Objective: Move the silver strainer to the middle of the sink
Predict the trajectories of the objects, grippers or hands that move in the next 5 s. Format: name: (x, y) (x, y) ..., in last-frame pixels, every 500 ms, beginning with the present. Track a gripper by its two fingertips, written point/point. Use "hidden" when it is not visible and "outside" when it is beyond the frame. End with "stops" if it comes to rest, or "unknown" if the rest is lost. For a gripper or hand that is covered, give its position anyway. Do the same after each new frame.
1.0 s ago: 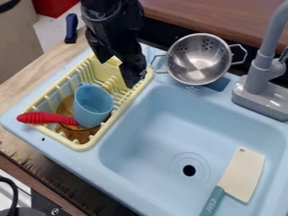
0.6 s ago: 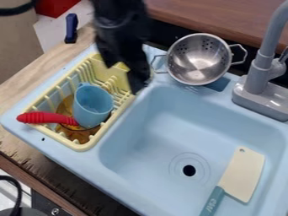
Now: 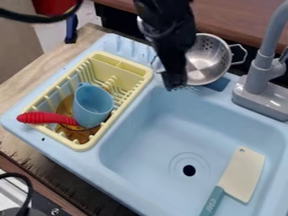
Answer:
silver strainer: (199, 60) (199, 60) (199, 60) (197, 55) (190, 53) (179, 51) (174, 80) (175, 116) (173, 138) (173, 140) (173, 141)
black robot gripper: (161, 63)/(170, 90) (184, 71)/(182, 100) (189, 74)/(184, 97) (188, 76)/(185, 85) (185, 74)/(184, 80) (178, 72)/(180, 78) (176, 101)/(179, 108) (179, 137)/(185, 145) (180, 158)/(186, 168) (181, 157)/(187, 167) (180, 154)/(190, 168)

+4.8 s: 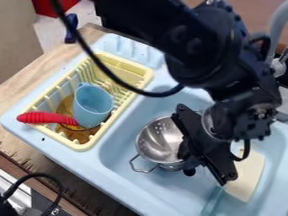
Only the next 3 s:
black robot gripper: (181, 157)/(187, 167) (179, 149)/(193, 170) (177, 140)/(200, 173) (172, 124)/(194, 157) (164, 107)/(183, 140) (150, 76)/(175, 101) (142, 57)/(170, 77)

